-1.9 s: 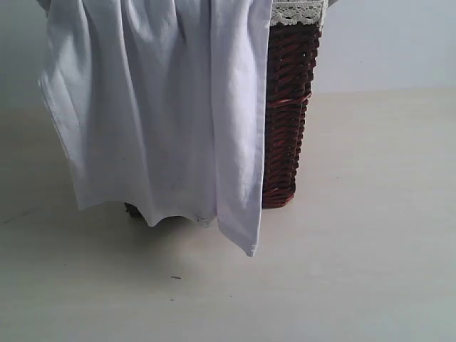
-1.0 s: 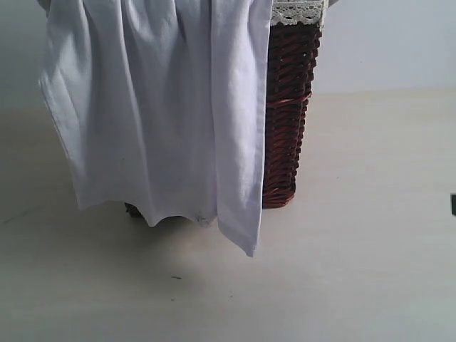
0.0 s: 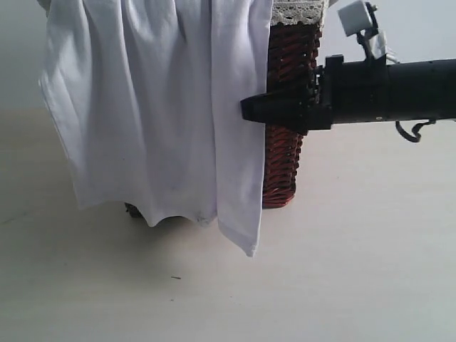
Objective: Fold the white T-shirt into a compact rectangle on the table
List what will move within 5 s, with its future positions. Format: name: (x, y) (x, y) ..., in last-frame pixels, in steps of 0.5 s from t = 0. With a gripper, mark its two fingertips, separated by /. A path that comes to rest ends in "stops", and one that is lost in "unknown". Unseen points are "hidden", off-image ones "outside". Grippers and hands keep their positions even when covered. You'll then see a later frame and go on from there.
white T-shirt with red lettering: (164, 108) (165, 106) (170, 103) (187, 98) (204, 94) (217, 91) (213, 95) (209, 97) (201, 89) (204, 70) (227, 40)
robot's right gripper: (245, 109)/(256, 99) (221, 93)/(221, 92) outside outside outside outside outside (201, 111)/(235, 93) (214, 120)/(225, 118) (189, 71)/(192, 70) outside

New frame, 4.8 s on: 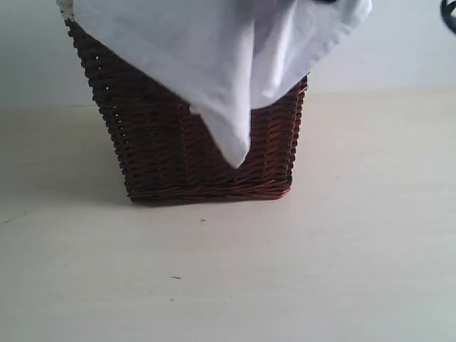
white T-shirt with red lettering: (217, 48) (242, 27) (301, 23) (398, 160) (259, 189) (142, 169) (127, 199) (96, 190) (55, 163) (143, 209) (167, 219)
dark wicker basket: (197, 95) (197, 95) (197, 95) (197, 95) (197, 95) (197, 95) (197, 95) (197, 95) (197, 95) (204, 93) (222, 90)
robot's right gripper: outside outside outside outside outside outside (197, 71)/(197, 66) outside outside (207, 64)/(207, 61) (255, 76)/(255, 73)

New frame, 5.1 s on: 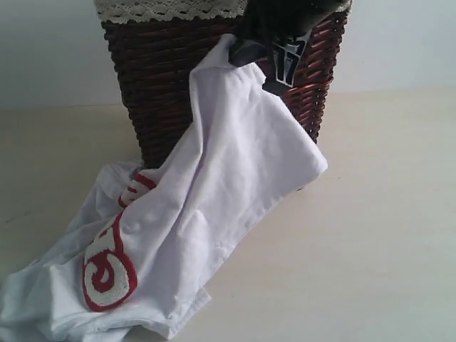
white T-shirt with red lettering: (170, 219) (155, 242) (147, 254) (147, 253) (146, 254) (146, 254) (148, 255) (196, 267) (208, 269) (239, 274) (240, 274)
robot's right gripper: (239, 72)/(240, 64) (252, 121)/(242, 69) (264, 263)/(259, 236) (233, 218)/(237, 174) (262, 308)/(248, 263) (272, 274)/(267, 251) (265, 263)/(264, 261) outside (421, 335)/(419, 333) outside (347, 313)/(321, 254)

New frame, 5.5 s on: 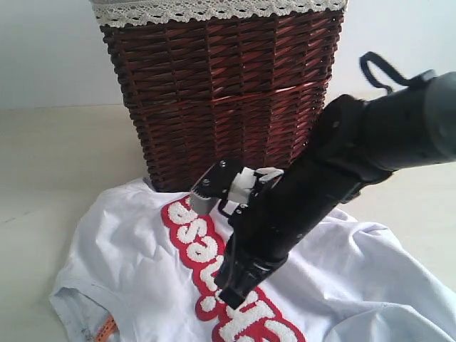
white T-shirt with red lettering: (241, 274) (241, 274) (241, 274) (242, 272) (244, 271) (245, 269) (234, 275) (215, 283) (208, 284) (208, 284) (221, 276)
robot's right gripper: (220, 288)/(221, 288) outside (117, 295)/(117, 295) (313, 177)/(334, 158) (323, 211)/(339, 202) (324, 211)/(324, 211) (304, 226)/(305, 226) outside/(277, 339) (276, 210)/(287, 176) (237, 254)/(237, 239) (238, 190)/(238, 190)

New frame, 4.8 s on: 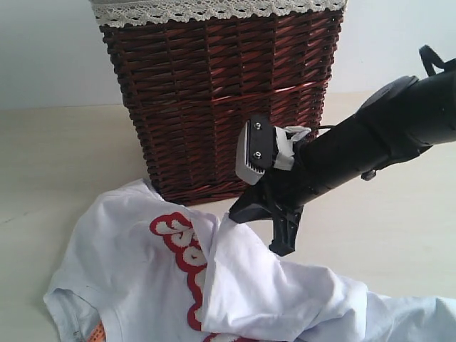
white T-shirt with red lettering: (208, 284) (240, 265) (255, 258) (249, 266) (240, 267) (220, 266) (210, 264) stops
robot's right gripper: (231, 222)/(231, 222) (315, 118)/(316, 118) (404, 67)/(404, 66) (333, 138)/(336, 135) outside outside (260, 253)/(268, 224) (407, 330)/(425, 296) (407, 302)/(408, 301) (372, 299)/(373, 298) outside/(338, 325)

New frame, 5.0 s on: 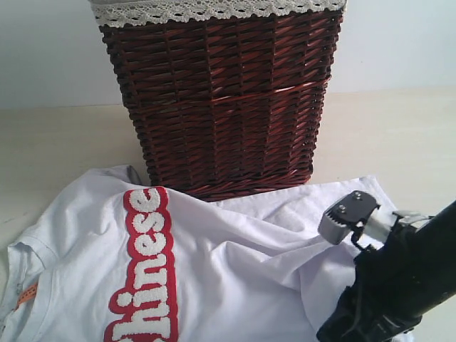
white T-shirt with red lettering: (210, 264) (209, 264) (209, 264) (209, 264) (208, 264) (208, 264) (208, 264) (202, 258) (215, 264) stops
robot's right gripper: outside/(338, 325) (330, 318)/(341, 286) outside/(455, 323) outside/(420, 334) outside outside/(396, 327) (383, 314)/(384, 313) (436, 231)/(436, 231) outside (396, 298)/(396, 261) outside

